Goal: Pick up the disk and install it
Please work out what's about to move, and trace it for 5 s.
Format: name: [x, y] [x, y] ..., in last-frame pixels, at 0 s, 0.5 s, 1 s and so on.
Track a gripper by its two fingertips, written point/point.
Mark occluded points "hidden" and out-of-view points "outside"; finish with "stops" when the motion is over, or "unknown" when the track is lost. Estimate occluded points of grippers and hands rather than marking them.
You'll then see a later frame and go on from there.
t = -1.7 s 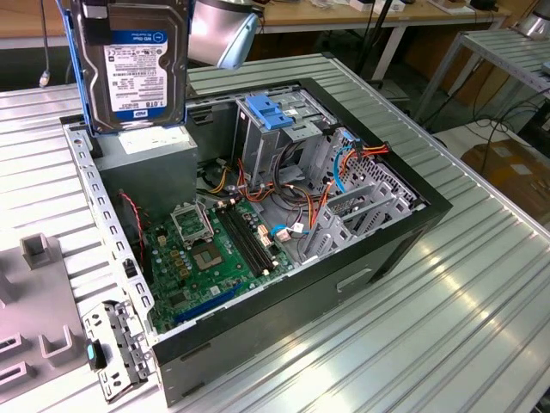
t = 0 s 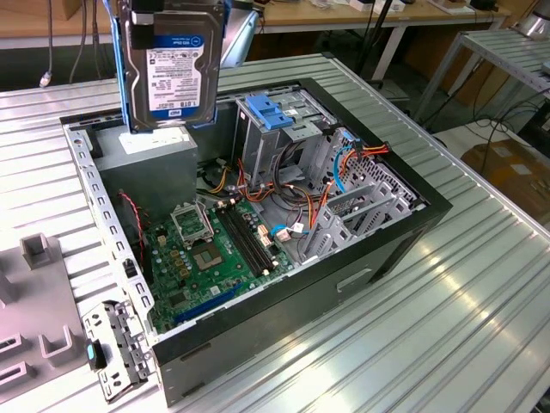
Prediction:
hard disk in blue caddy: [168, 64] [173, 66] [176, 67] [177, 69] [178, 70] [178, 70] [180, 72] [181, 74] [183, 76] stops
gripper: [139, 36]/[146, 50] [144, 38]/[151, 51] [147, 43]/[154, 56] [148, 43]/[155, 57] [148, 43]/[155, 57] [148, 44]/[155, 57] [150, 46]/[157, 60] [151, 48]/[159, 62] [152, 49]/[160, 64] stops

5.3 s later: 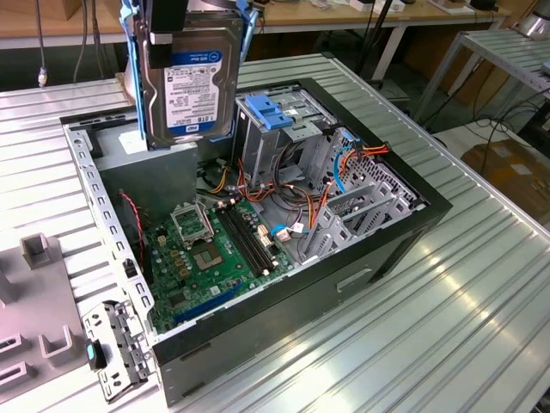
hard disk in blue caddy: [186, 80] [186, 81] [187, 81] [187, 81] [190, 85] [193, 89] [198, 95] [201, 99] [205, 105] [220, 106] [238, 105]
gripper: [155, 53]/[163, 68] [156, 54]/[164, 69] [156, 54]/[164, 69] [156, 55]/[164, 69] [159, 58]/[167, 73] [163, 64]/[172, 80] [168, 70]/[176, 86] [171, 74]/[180, 90] [175, 79]/[184, 96] [181, 86]/[190, 103] [210, 84]/[220, 101]

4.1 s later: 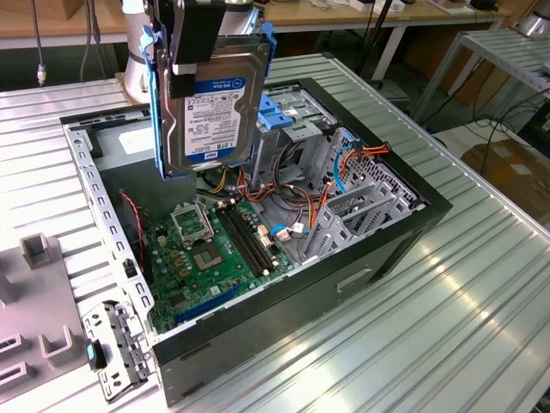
hard disk in blue caddy: [206, 106] [224, 106] [241, 105] [258, 105] [273, 105] [275, 105] [276, 105] [277, 106] [278, 106] [278, 107] [284, 108]
gripper: [175, 80]/[185, 97] [184, 87]/[193, 105] [214, 84]/[225, 100] [233, 81]/[244, 97] [248, 79]/[260, 95] [250, 79]/[261, 94] [250, 79]/[262, 94] [250, 79]/[262, 94] [250, 79]/[262, 94] [252, 81]/[264, 97] [256, 86]/[269, 102]

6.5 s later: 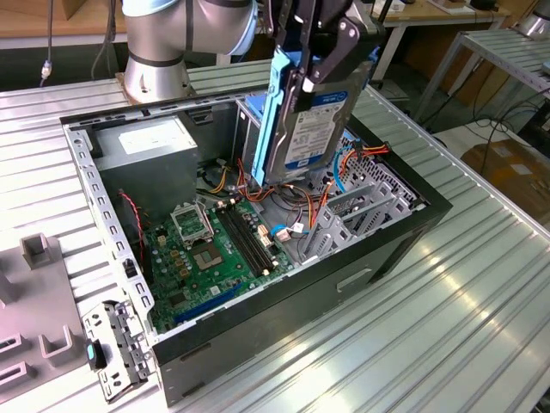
hard disk in blue caddy: [310, 117] [329, 123] [345, 127] [359, 132] [367, 133] [375, 135] [381, 138] [385, 143] [386, 148] [383, 152] [381, 155]
gripper: [290, 96]/[305, 112] [308, 103]/[324, 119] [322, 101]/[338, 116] [338, 108]/[354, 124] [350, 110]/[366, 126] [359, 111]/[375, 126] [366, 116]/[382, 131] [374, 121]/[390, 135] [373, 127]/[389, 142] [371, 131]/[387, 145] [370, 134]/[385, 148]

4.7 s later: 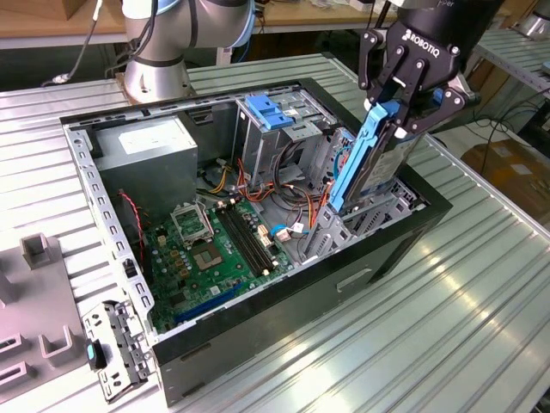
hard disk in blue caddy: [382, 153] [380, 156] [379, 158] [377, 161] [376, 163] [374, 167] [372, 171] [370, 175] [370, 177] [370, 177] [365, 187]
gripper: [370, 132]/[386, 146] [369, 135]/[385, 150] [367, 139]/[383, 153] [367, 141]/[382, 155] [365, 144]/[381, 158] [364, 147]/[379, 161] [362, 151]/[376, 165] [360, 155]/[374, 169] [360, 156]/[374, 170] [359, 155]/[374, 170] [355, 159]/[373, 177]

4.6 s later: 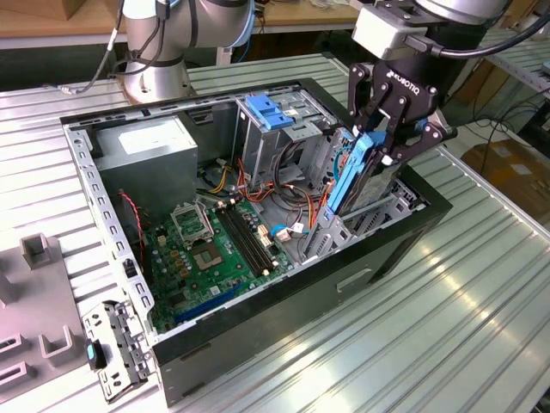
hard disk in blue caddy: [370, 177] [364, 189] [357, 201] [351, 213] [345, 225] stops
gripper: [358, 155]/[375, 171] [355, 160]/[373, 178] [357, 173]/[362, 179] [357, 179]/[358, 180] [357, 180]/[357, 180] [357, 180]/[357, 181] [357, 180]/[357, 181] [368, 176]/[368, 176] [380, 171]/[381, 171] stops

